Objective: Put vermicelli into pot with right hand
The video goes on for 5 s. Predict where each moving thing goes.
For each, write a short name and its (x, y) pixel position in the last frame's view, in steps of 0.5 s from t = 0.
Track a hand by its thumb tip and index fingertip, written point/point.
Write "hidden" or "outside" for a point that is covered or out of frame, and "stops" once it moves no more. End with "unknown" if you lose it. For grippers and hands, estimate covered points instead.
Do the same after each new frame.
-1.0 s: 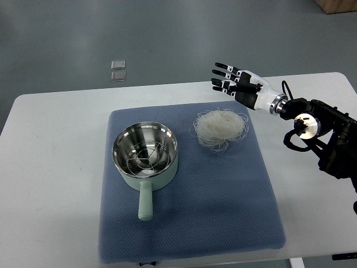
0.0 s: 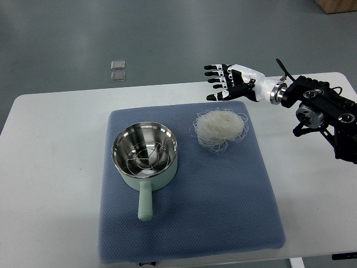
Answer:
white vermicelli bundle: (220, 128) (220, 129) (220, 129) (219, 130) (217, 122) (194, 90) (153, 110) (123, 129) (133, 146) (134, 151) (136, 151)
right robot hand: (207, 98)/(204, 68) (214, 113)/(204, 83) (221, 128)/(204, 99) (225, 141)/(204, 115) (216, 120)/(208, 103) (195, 86)/(182, 67) (152, 105)/(134, 86) (120, 124)/(98, 106) (132, 141)/(109, 125) (144, 147)/(106, 131) (151, 136)/(116, 110)

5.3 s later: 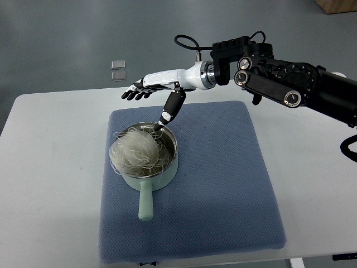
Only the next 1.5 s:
right robot hand: (155, 129)/(122, 97) (181, 107)/(167, 72) (206, 93)/(211, 75) (213, 90)/(218, 73)

